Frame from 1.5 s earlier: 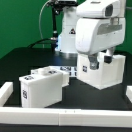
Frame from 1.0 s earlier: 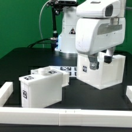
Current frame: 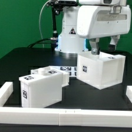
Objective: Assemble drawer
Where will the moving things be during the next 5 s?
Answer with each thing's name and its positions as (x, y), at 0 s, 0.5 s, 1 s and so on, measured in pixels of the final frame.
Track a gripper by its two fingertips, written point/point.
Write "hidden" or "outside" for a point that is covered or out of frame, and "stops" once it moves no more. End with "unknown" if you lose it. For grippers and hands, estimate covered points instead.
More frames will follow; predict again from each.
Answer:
gripper: (98, 54)/(111, 51) (94, 49)/(114, 48) (93, 47)/(117, 47) (95, 47)/(116, 48) (98, 46)/(116, 48) (102, 46)/(107, 50) (104, 46)/(98, 51) (105, 43)/(95, 49) (101, 54)/(92, 63) (101, 63)/(93, 73) (99, 66)/(96, 70)

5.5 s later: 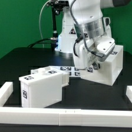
large white drawer housing: (102, 64) (110, 58) (116, 55) (119, 56) (119, 58) (125, 60) (118, 61) (118, 64) (117, 64) (117, 61) (115, 62)
gripper: (98, 68)/(98, 68) (112, 61)/(112, 61) (120, 58)/(120, 58) (130, 54)/(130, 54) (122, 57)/(122, 57) (129, 57)/(129, 57) (120, 59)/(120, 59) (120, 61)/(120, 61) (119, 59)/(119, 59) (119, 57)/(119, 56) (115, 57)/(115, 57)

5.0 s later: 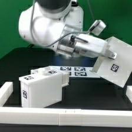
large white drawer housing: (115, 62) (115, 66) (113, 68) (111, 69) (110, 70) (106, 71) (102, 69) (102, 73) (105, 74) stops
gripper: (115, 57)/(115, 57) (112, 63)/(112, 63) (110, 65)/(110, 65) (108, 65)/(110, 65) (107, 65)/(109, 66) (96, 69)/(98, 69) (89, 62)/(92, 59) (84, 69)/(88, 67) (78, 68)/(84, 65) (77, 67)/(84, 65) (79, 61)/(92, 60)

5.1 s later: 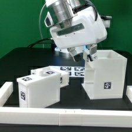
large white drawer housing: (105, 74) (105, 74) (105, 74) (105, 74) (105, 74) (105, 74) (105, 74) (106, 75) (109, 78) (115, 82) (119, 86)
gripper: (79, 61)/(93, 60) (76, 54)/(93, 51) (81, 48)/(101, 44) (83, 51)/(106, 48) (82, 52)/(104, 50) (80, 61)/(103, 59) (80, 63)/(97, 61) (88, 62)/(89, 62) (93, 66)/(95, 66) (98, 70)/(100, 70) (100, 71)/(101, 71)

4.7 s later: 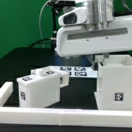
large white drawer housing: (117, 84) (120, 87) (121, 89) (120, 90) stops
gripper: (98, 70)/(100, 70) (100, 73)/(102, 73) (102, 74)/(104, 74) (96, 72)/(107, 70) (67, 56)/(94, 52) (65, 56)/(92, 52) (51, 56)/(78, 51) (40, 60)/(66, 56) (32, 68)/(58, 64) (29, 71)/(54, 67) (28, 74)/(53, 69)

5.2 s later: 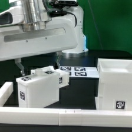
white drawer with knob: (38, 91) (38, 91) (38, 91) (38, 91) (34, 92) (33, 89) (39, 82) (51, 74) (59, 66) (55, 68) (53, 68)
gripper: (28, 74)/(53, 69) (24, 73)/(49, 68) (23, 72)/(48, 68) (21, 75)/(45, 71) (29, 73)/(37, 72) (30, 73)/(36, 72) (34, 63)/(40, 62) (47, 60)/(53, 59) (56, 60)/(61, 59) (51, 61)/(57, 60) (48, 63)/(54, 63)

